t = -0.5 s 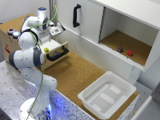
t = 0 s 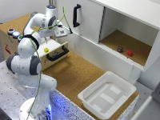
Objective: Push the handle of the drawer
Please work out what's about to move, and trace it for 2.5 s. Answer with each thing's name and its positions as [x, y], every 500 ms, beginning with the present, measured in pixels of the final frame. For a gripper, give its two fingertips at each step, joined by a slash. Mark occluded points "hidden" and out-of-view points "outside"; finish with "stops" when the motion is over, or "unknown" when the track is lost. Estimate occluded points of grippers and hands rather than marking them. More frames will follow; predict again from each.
robot gripper: [47, 44]/[57, 42] [50, 48]/[60, 47] [53, 52]/[63, 52] [55, 55]/[65, 54] [58, 58]/[66, 56] [60, 60]/[67, 57]

